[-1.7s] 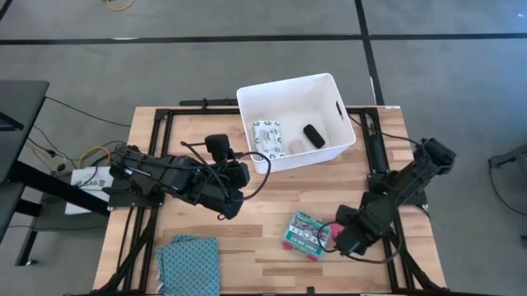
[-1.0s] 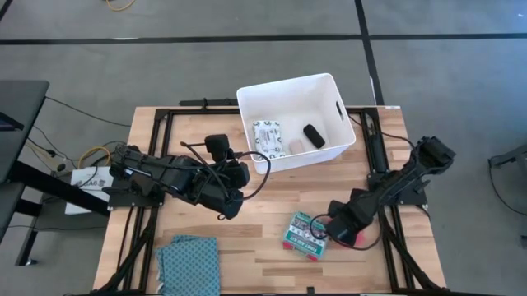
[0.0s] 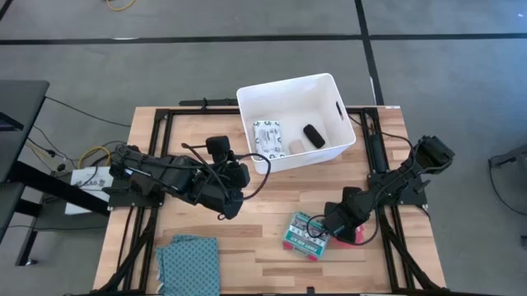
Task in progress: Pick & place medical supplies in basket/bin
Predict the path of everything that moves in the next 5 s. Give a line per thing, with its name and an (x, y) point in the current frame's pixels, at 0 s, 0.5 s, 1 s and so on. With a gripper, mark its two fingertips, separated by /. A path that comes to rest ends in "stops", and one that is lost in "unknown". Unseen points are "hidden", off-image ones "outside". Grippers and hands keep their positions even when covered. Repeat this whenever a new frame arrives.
round pink container: (348, 234) (347, 234) (346, 234) (336, 232) (320, 229) (305, 144) (301, 107) (306, 113) (306, 117) stops
teal first aid kit: (307, 236) (306, 236) (306, 236) (295, 239) (277, 243) stops
robot's left gripper: (242, 157)/(245, 169) (242, 157)/(245, 169) (242, 157)/(245, 169) (242, 157)/(245, 169) (242, 157)/(245, 169) (242, 157)/(245, 169) (242, 157)/(245, 169) (243, 157)/(245, 169) (243, 157)/(245, 169) (243, 159)/(244, 171) (242, 217)/(236, 228)
robot's right gripper: (345, 224)/(347, 212) (343, 226)/(344, 213) (344, 225)/(346, 213) (336, 232)/(337, 223) (323, 217)/(324, 206) (310, 137)/(314, 126) (307, 103)/(316, 98) (306, 115)/(314, 108) (312, 119)/(321, 111) (303, 115)/(314, 105) (313, 162)/(321, 148)

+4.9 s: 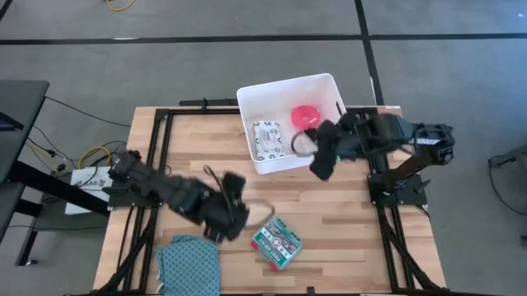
teal first aid kit: (277, 243) (277, 243) (277, 243) (277, 243) (278, 241) (278, 232) (281, 213) (309, 207) (325, 206) stops
robot's left gripper: (241, 200)/(237, 212) (254, 251)/(247, 261) (265, 258)/(259, 267) (266, 256)/(262, 263) (265, 252)/(262, 258) (266, 250)/(266, 250) (266, 226)/(266, 226) (278, 158)/(278, 159) (275, 151)/(275, 151) (272, 143)/(272, 143) (286, 154)/(286, 154)
robot's right gripper: (313, 152)/(322, 140) (310, 183)/(315, 168) (308, 182)/(312, 166) (308, 177)/(311, 161) (307, 177)/(311, 161) (307, 177)/(311, 161) (310, 185)/(312, 169) (312, 203)/(313, 186) (313, 193)/(317, 177) (329, 216)/(336, 203) (331, 220)/(339, 210)

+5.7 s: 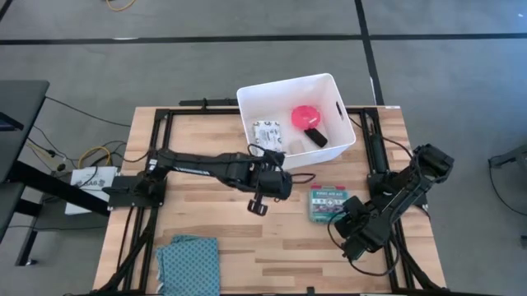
teal first aid kit: (329, 205) (324, 202) (317, 196) stops
robot's left gripper: (277, 184)/(277, 184) (258, 196)/(258, 196) (257, 203)/(257, 203) (259, 196)/(259, 196) (261, 182)/(261, 182) (261, 182)/(261, 182) (260, 188)/(260, 188) stops
robot's right gripper: (351, 213)/(362, 207) (335, 220)/(345, 212) (322, 221)/(330, 211) (311, 220)/(318, 208) (314, 220)/(322, 209) (332, 210)/(342, 201) (337, 193)/(348, 184) (345, 190)/(357, 185) (333, 191)/(344, 186) stops

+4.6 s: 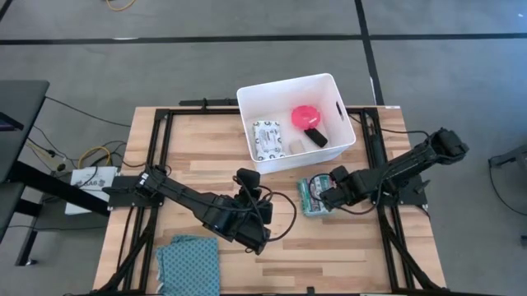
teal first aid kit: (317, 196) (314, 199) (311, 202) (304, 204) (298, 207) (292, 167) (289, 119) (292, 126) (292, 134) stops
robot's left gripper: (260, 190)/(260, 190) (260, 190)/(260, 190) (260, 190)/(260, 190) (260, 191)/(260, 191) (258, 199)/(258, 199) (252, 218)/(252, 218) (248, 229)/(248, 229) (247, 231)/(247, 231) (249, 226)/(249, 226) (229, 187)/(229, 187) (200, 187)/(200, 187)
robot's right gripper: (334, 193)/(345, 188) (332, 193)/(343, 187) (327, 196)/(331, 193) (324, 198)/(324, 197) (316, 195)/(316, 195) (300, 173)/(300, 173) (311, 107)/(311, 107) (306, 117)/(307, 116) (314, 118)/(318, 113) (336, 124)/(340, 117) (345, 199)/(344, 191)

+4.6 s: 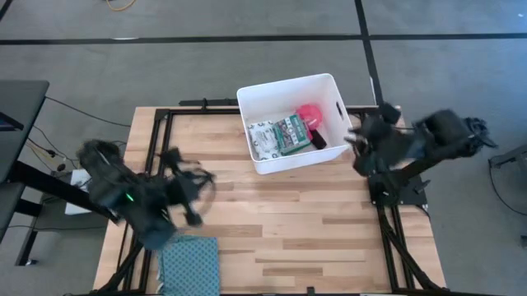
robot's left gripper: (218, 176)/(218, 176) (205, 205)/(205, 205) (209, 203)/(209, 203) (218, 183)/(218, 183) (212, 191)/(212, 191) (193, 193)/(193, 193) (190, 199)/(190, 199) (202, 193)/(202, 193) stops
robot's right gripper: (343, 137)/(347, 130) (343, 211)/(341, 203) (337, 216)/(335, 209) (334, 200)/(332, 194) stops

